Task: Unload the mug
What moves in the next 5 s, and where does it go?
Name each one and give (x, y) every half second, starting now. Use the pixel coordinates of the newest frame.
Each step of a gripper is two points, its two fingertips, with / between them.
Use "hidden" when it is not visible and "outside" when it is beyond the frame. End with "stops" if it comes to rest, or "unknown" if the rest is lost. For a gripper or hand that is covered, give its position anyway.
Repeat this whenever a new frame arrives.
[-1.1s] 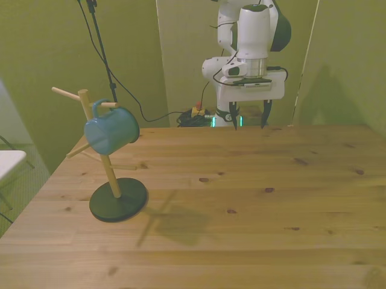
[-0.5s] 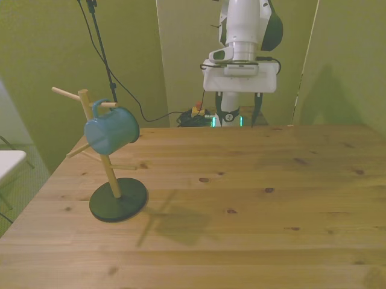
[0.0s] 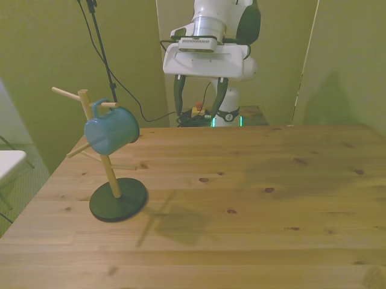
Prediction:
blue enamel mug: (112, 129) (112, 129) (112, 129) (112, 129) (112, 129) (112, 129) (112, 131) (114, 131) (120, 129) (125, 125) (138, 123)
gripper: (181, 113)/(211, 117) (157, 111)/(186, 115) (136, 118)/(163, 125) (126, 128)/(150, 136) (117, 139)/(140, 149) (118, 140)/(136, 148) (123, 143)/(132, 147) (131, 143)/(131, 143) (137, 137)/(137, 137) (142, 131)/(142, 131) (151, 125)/(151, 125)

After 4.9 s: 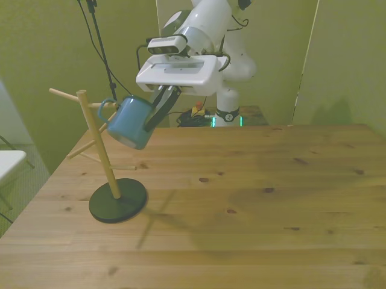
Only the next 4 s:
blue enamel mug: (131, 122) (167, 129) (203, 136) (219, 144) (206, 153) (193, 161) (184, 166) stops
gripper: (148, 127)/(148, 127) (204, 138)/(204, 138) (254, 161)/(254, 161) (212, 128)/(212, 128) (202, 157)/(202, 157) (200, 167)/(200, 167) (199, 171)/(199, 171) (198, 170)/(198, 170) (194, 164)/(201, 165)

